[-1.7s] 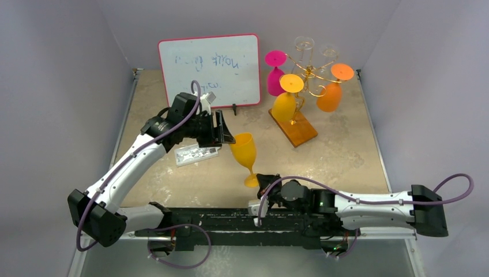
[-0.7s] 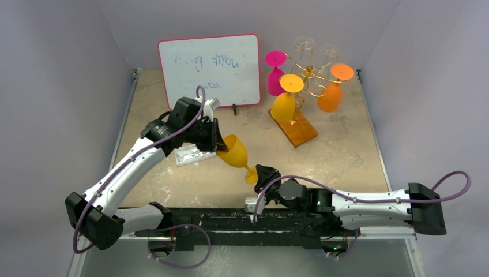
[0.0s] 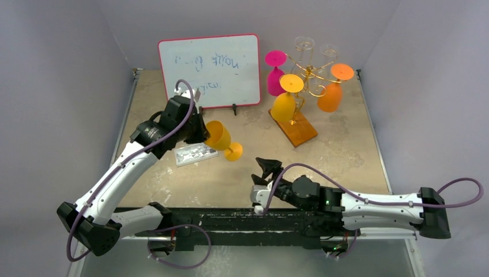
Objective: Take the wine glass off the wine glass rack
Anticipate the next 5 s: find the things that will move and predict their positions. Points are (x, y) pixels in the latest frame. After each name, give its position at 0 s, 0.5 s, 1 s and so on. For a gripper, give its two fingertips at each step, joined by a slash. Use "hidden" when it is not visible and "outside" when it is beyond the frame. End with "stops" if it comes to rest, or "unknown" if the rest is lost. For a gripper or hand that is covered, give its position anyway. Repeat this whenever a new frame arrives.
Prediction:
yellow plastic wine glass: (222, 139) (214, 139) (206, 139) (202, 142) (205, 137) (204, 133) stops
flat white printed packet: (197, 155) (191, 154) (185, 154) (164, 157) (157, 158) stops
robot's left gripper: (209, 135)/(210, 135) (214, 147)/(215, 147) (199, 135)/(200, 135) (179, 138)/(181, 138) (196, 134)/(197, 134) (192, 126)/(195, 126) (188, 125)/(198, 125) (170, 121)/(188, 117) (157, 130)/(175, 124) stops
robot's right gripper: (251, 174)/(255, 159) (251, 161)/(269, 149) (238, 160)/(260, 154) (245, 160)/(265, 155) (249, 162)/(269, 160) (254, 165)/(273, 166) (255, 168)/(275, 169) (246, 172)/(267, 167) (217, 145)/(240, 136) (263, 166)/(282, 172) (288, 135)/(304, 148)

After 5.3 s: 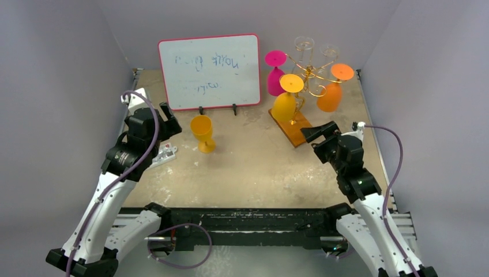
robot's left gripper: (154, 127)/(175, 119) (159, 128)/(182, 120) (146, 139)/(171, 132) (143, 136)/(168, 128) (140, 140)/(165, 130) (139, 140)/(164, 130) (141, 139)/(165, 129) (142, 139)/(166, 129) (143, 138)/(167, 129) stops
robot's right gripper: (302, 129)/(312, 143) (305, 114)/(311, 127) (308, 88)/(312, 102) (312, 83)/(316, 96) (301, 84)/(306, 93) (295, 84)/(299, 94) (294, 86)/(296, 93) (292, 89)/(292, 91) (297, 86)/(298, 91) stops

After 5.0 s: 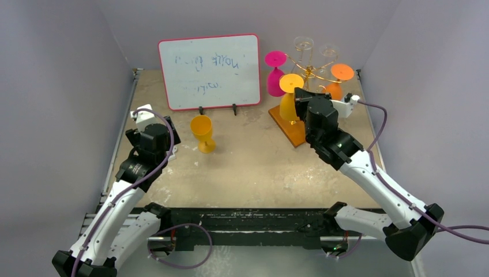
yellow plastic wine glass: (290, 98) (289, 94) (286, 89) (285, 87) (289, 87) (284, 88) (282, 90) (283, 93) (280, 93) (284, 95) (289, 96)
robot's right gripper: (298, 88)/(298, 88) (298, 83)/(298, 83) (292, 78)/(292, 78) (290, 77)/(290, 77) (294, 76)/(294, 76) (290, 76)/(290, 76) (291, 78)/(291, 78) (292, 82)/(292, 82) (293, 81)/(293, 81) (296, 84)/(296, 84) (301, 85)/(301, 85)

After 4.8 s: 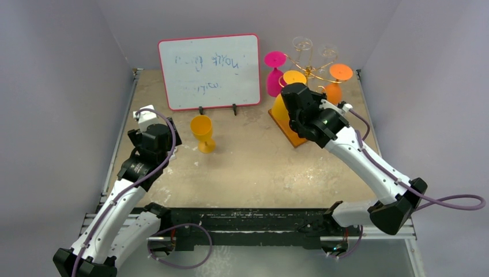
yellow plastic wine glass: (287, 96) (290, 95) (290, 99) (289, 111) (281, 125) (261, 143) (249, 147) (244, 152) (242, 151) (242, 149) (246, 149)
robot's left gripper: (147, 139)/(171, 132) (147, 139)/(171, 132) (148, 139)/(171, 132) (148, 139)/(172, 132) (154, 140)/(177, 134) (196, 131)/(214, 129) (233, 145)/(243, 147) (239, 146)/(242, 147) (241, 153)/(241, 153) (244, 150)/(244, 150) (247, 152)/(247, 153)
robot's right gripper: (299, 85)/(299, 85) (305, 83)/(305, 83) (301, 89)/(301, 89) (304, 101)/(304, 101) (288, 122)/(288, 122) (265, 143)/(265, 143) (256, 148)/(256, 148) (251, 151)/(251, 151) (251, 153)/(252, 151) (253, 164)/(254, 158) (249, 161)/(249, 159)

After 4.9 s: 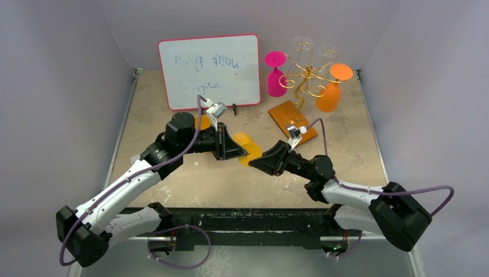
yellow plastic wine glass: (245, 149) (248, 145) (254, 143) (250, 143) (247, 144) (243, 144) (239, 143) (235, 144) (233, 142) (232, 138) (231, 134)
robot's left gripper: (247, 152)/(247, 153) (247, 151)/(250, 154) (228, 134)/(242, 139) (204, 121)/(222, 118) (210, 118)/(229, 112) (216, 120)/(231, 114) (226, 129)/(235, 127) (226, 131)/(227, 131) (226, 130)/(226, 130) (224, 128)/(225, 128) (222, 123)/(223, 123)
robot's right gripper: (249, 161)/(249, 159) (252, 158)/(252, 158) (254, 163)/(254, 163) (252, 167)/(252, 167) (252, 171)/(252, 171) (252, 167)/(252, 167) (252, 163)/(252, 163) (252, 161)/(252, 160) (254, 163)/(253, 157) (253, 166)/(253, 158) (255, 170)/(257, 160)

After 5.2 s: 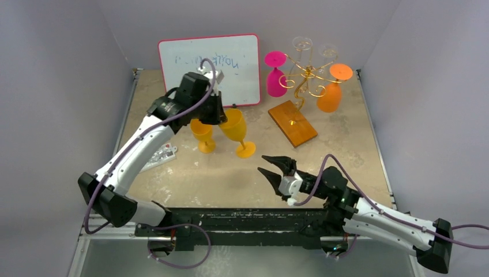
yellow plastic wine glass: (235, 131) (233, 125) (229, 122) (224, 119) (222, 118) stops
robot's left gripper: (226, 119)/(227, 119) (227, 114)/(228, 114) (216, 105)/(217, 105) (212, 108)/(213, 108) (211, 108)/(212, 108) (206, 108)/(211, 108) (203, 105)/(211, 105) (183, 99)/(202, 96) (164, 119)/(187, 114) (155, 128)/(178, 121) (148, 140)/(171, 131)
robot's right gripper: (257, 168)/(261, 157) (259, 156)/(269, 150) (267, 163)/(275, 164) (265, 167)/(274, 168) (268, 164)/(277, 167) (273, 165)/(283, 168) (276, 165)/(286, 169) (302, 147)/(308, 156) (334, 121)/(343, 133) (353, 110)/(366, 123) (372, 78)/(390, 94)

